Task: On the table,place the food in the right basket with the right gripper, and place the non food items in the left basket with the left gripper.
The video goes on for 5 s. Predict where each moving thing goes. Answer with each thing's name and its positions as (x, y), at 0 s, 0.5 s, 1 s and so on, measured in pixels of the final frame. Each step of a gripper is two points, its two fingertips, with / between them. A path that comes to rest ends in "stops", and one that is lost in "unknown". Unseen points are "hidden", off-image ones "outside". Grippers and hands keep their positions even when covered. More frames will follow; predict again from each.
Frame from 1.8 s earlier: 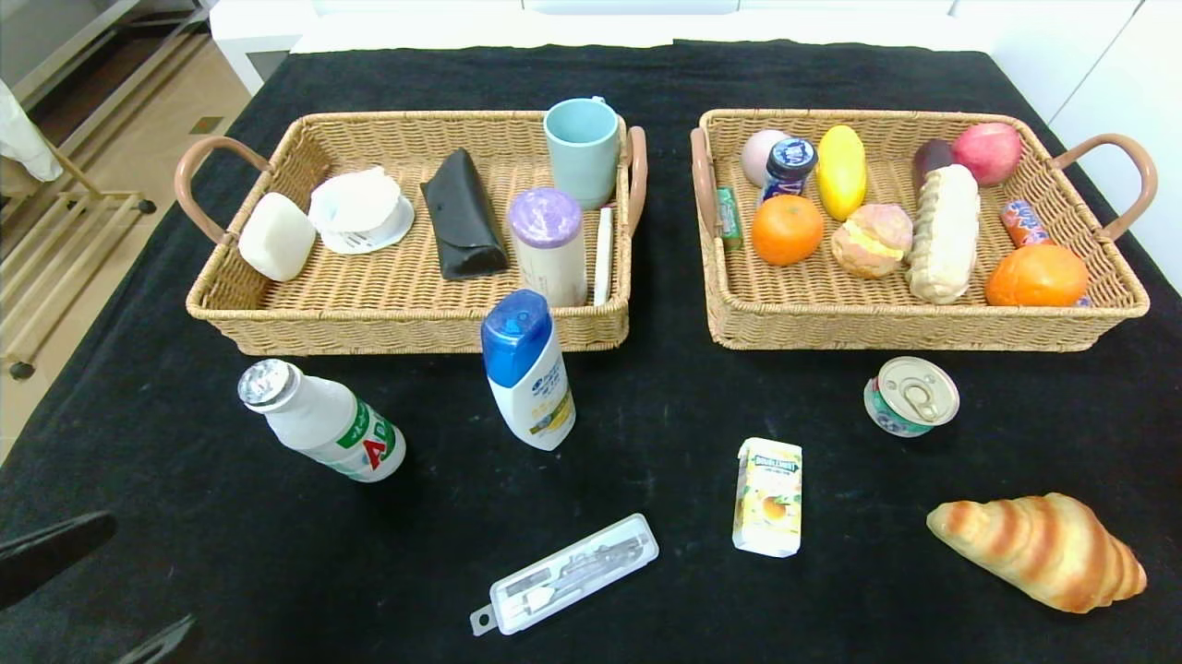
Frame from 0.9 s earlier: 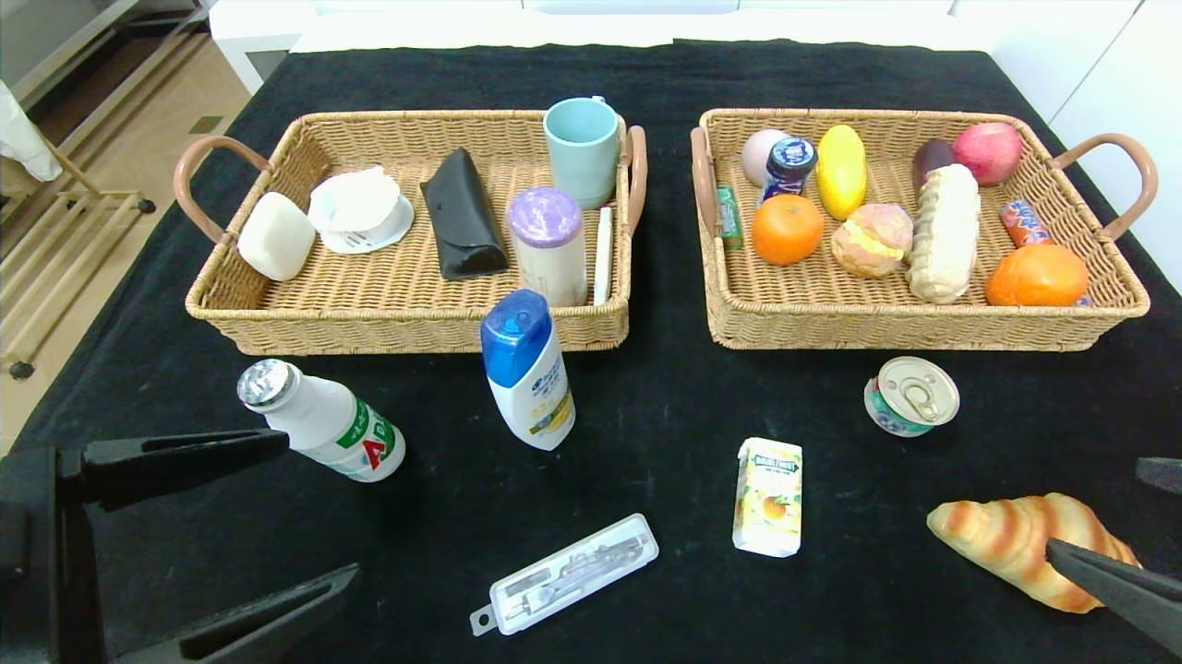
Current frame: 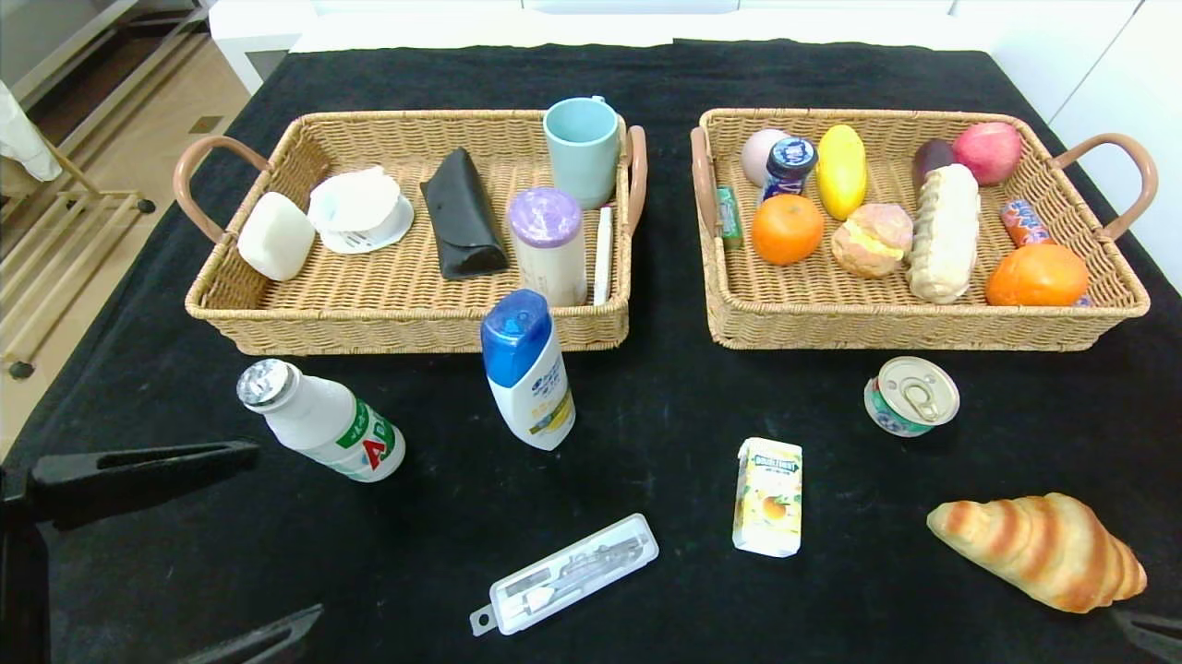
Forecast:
croissant: (1042, 550) (1042, 550) (1042, 550) (1042, 550) (1042, 549) (1041, 547) (1038, 544) (1040, 531) (1050, 445) (1032, 302) (960, 186)
left gripper: (257, 452)/(323, 610) (245, 461)/(306, 633) (235, 469)/(293, 650) (228, 470)/(286, 655) (223, 472)/(279, 661) stops
right gripper: (1180, 498)/(1112, 614) (1152, 500)/(1080, 610) (1110, 492)/(1040, 590) (1073, 491)/(1023, 583) (1059, 500)/(1028, 590) (1058, 504)/(1036, 587) (1057, 507)/(1034, 581) (1063, 501)/(1037, 567) (1074, 429)/(1040, 483) (1040, 295)/(1005, 335) (957, 184)/(925, 212)

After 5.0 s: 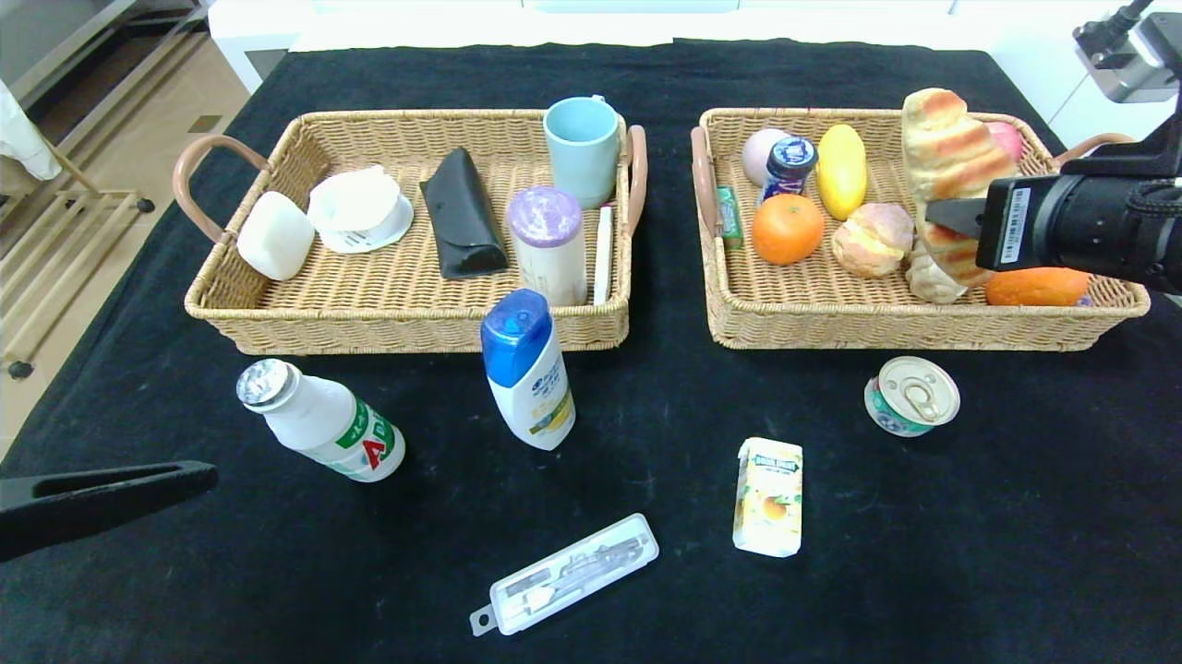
croissant: (960, 186) (938, 159) (900, 197) (861, 241) (824, 278) stops
left gripper: (216, 474)/(272, 662) (213, 472)/(268, 662) (211, 473)/(267, 662) (210, 475)/(265, 662) (209, 476)/(265, 662) (216, 481)/(270, 662) (215, 481)/(268, 662) (207, 480)/(262, 662) (199, 477)/(255, 662) (194, 475)/(250, 662) (190, 474)/(245, 662)
right gripper: (957, 184)/(925, 212) (931, 158)/(901, 184) (923, 168)/(894, 204) (918, 181)/(889, 227) (921, 205)/(893, 262) (962, 277)/(930, 343) (953, 312)/(888, 371) (948, 338)/(867, 384) (952, 357)/(857, 383) (954, 369)/(858, 385) (955, 379)/(862, 388)

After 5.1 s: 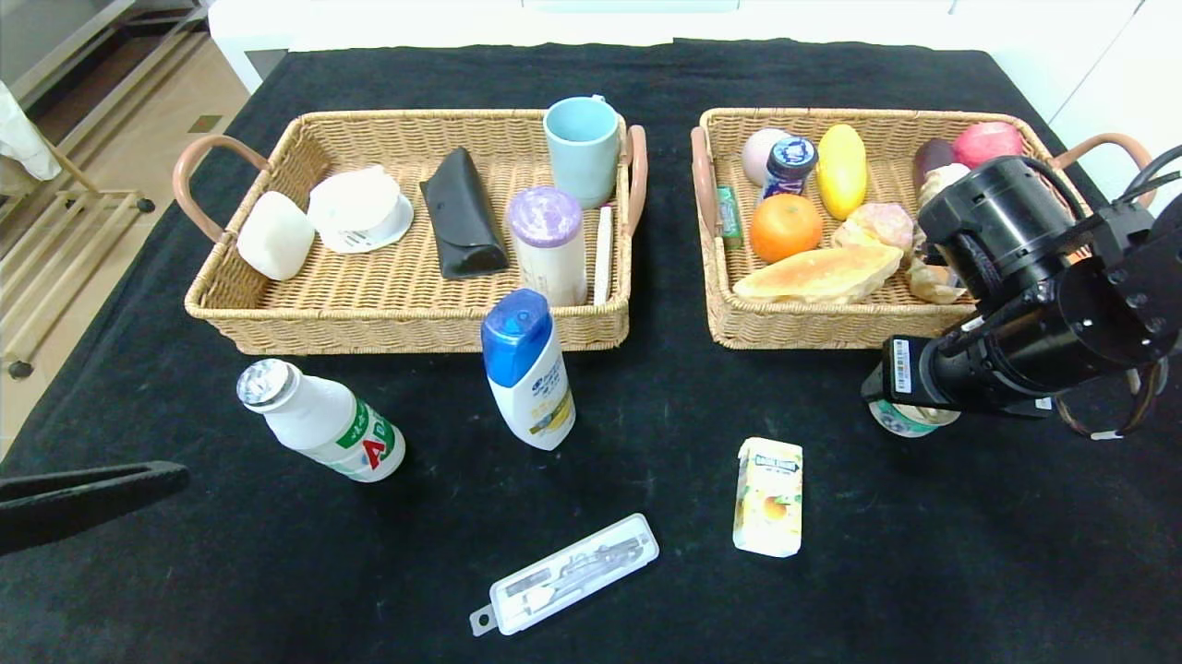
small green tin can: (914, 397) (921, 384) (925, 360) (908, 266) (889, 218) (868, 211) (851, 216) (838, 231) stops
right gripper: (955, 382)/(863, 389) (964, 370)/(868, 376) (969, 347)/(872, 353) (947, 253)/(859, 262) (926, 204)/(843, 214) (905, 196)/(825, 204) (899, 193)/(814, 201) (905, 195)/(811, 204) (912, 271)/(807, 284) (880, 390)/(747, 398) (859, 432)/(725, 437)

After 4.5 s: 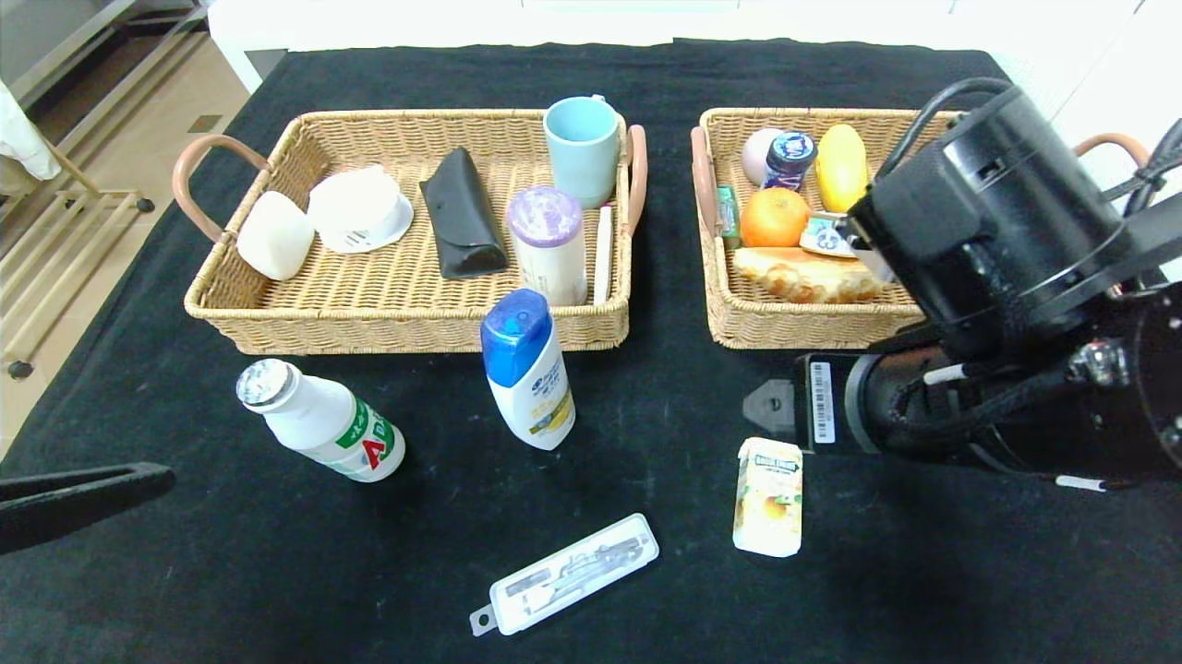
juice carton: (768, 496) (768, 496) (768, 496) (768, 498) (768, 500) (767, 498) (776, 391) (788, 258) (786, 183) (780, 187) (765, 206)
left gripper: (175, 476)/(231, 662) (170, 477)/(225, 662) (165, 477)/(220, 662) (161, 478)/(217, 662) (161, 478)/(216, 662) (161, 479)/(216, 662) (157, 479)/(213, 662) (153, 478)/(209, 662) (147, 476)/(203, 662) stops
right gripper: (877, 398)/(742, 406) (857, 435)/(724, 439) (837, 471)/(705, 472) (814, 488)/(719, 486) (806, 490)/(729, 490) (807, 489)/(725, 492) (816, 383)/(734, 386) (828, 250)/(747, 252) (824, 182)/(747, 184) (816, 189)/(743, 190) (819, 196)/(733, 198)

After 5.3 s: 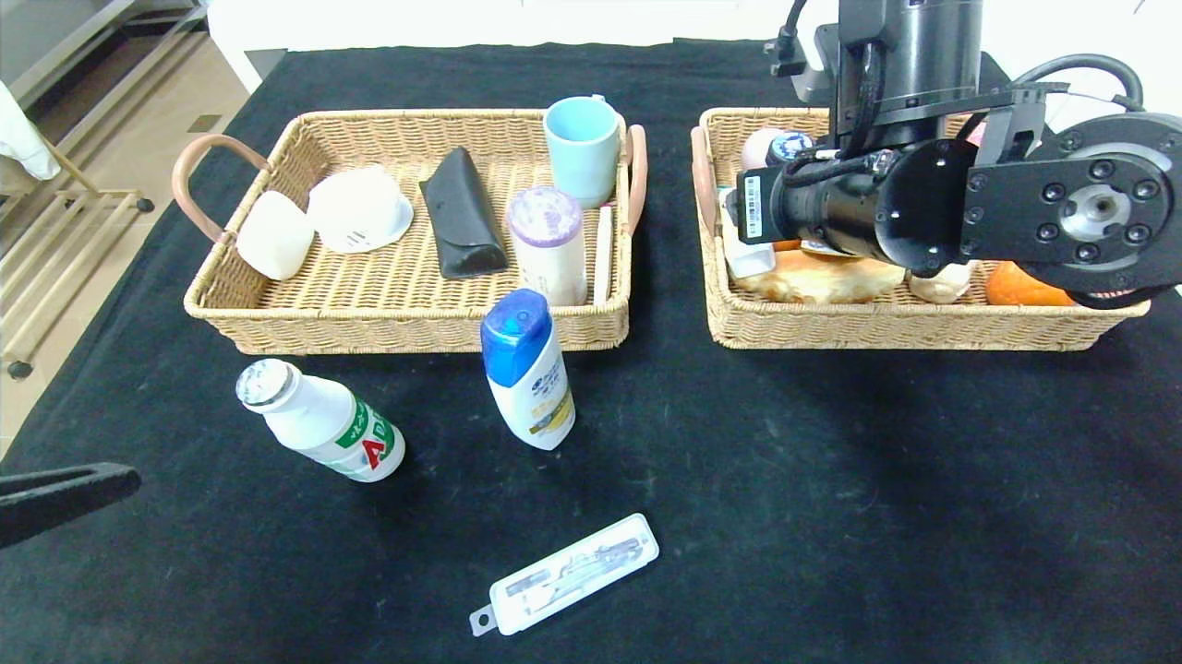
left gripper: (140, 476)/(196, 662) (135, 460)/(192, 662) (92, 436)/(171, 621) (46, 412)/(148, 575) (0, 387)/(126, 529) (56, 378)/(167, 507) (135, 366)/(232, 484) (324, 341)/(428, 450) (430, 359)/(532, 455) (462, 343)/(568, 419) (483, 333)/(589, 394)
right gripper: (827, 201)/(724, 203) (848, 218)/(736, 229) (894, 297)/(807, 353) (941, 380)/(882, 485) (988, 463)/(957, 616) (999, 461)/(966, 608) (1007, 460)/(971, 601) (995, 463)/(958, 599) stops

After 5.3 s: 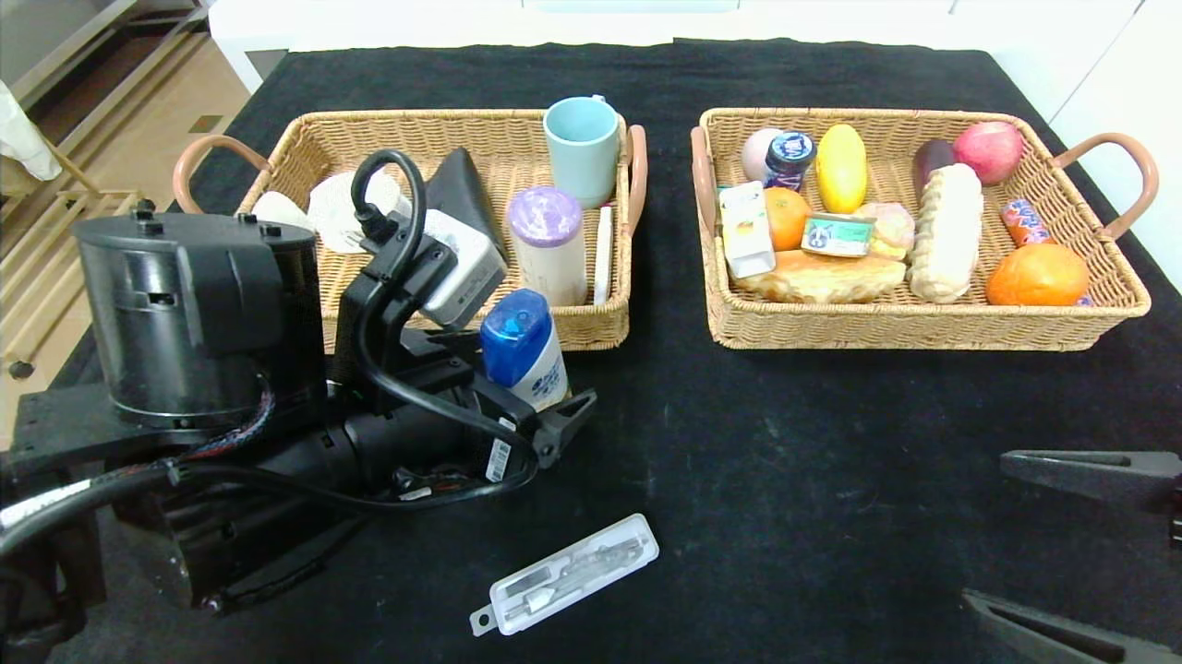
white shampoo bottle with blue cap: (528, 371) (528, 371) (529, 370) (530, 369) (512, 352) (480, 300) (428, 223) (393, 167) (410, 120) (430, 97) (445, 112)
left gripper: (495, 338)/(597, 395) (512, 346)/(571, 384) (515, 347)/(567, 382) (517, 347)/(565, 380) (502, 336)/(552, 367) (470, 291)/(526, 318) (428, 221)/(483, 245) (397, 169)/(448, 189) (408, 117)/(452, 135) (425, 91)/(463, 108) (441, 105)/(478, 122)
right gripper: (1001, 461)/(962, 594) (1001, 461)/(962, 592) (1000, 464)/(961, 594) (999, 466)/(959, 597) (996, 470)/(956, 603) (990, 474)/(951, 608) (986, 474)/(947, 607) (985, 472)/(946, 603) (988, 464)/(947, 593) (985, 459)/(942, 584) (977, 459)/(931, 579)

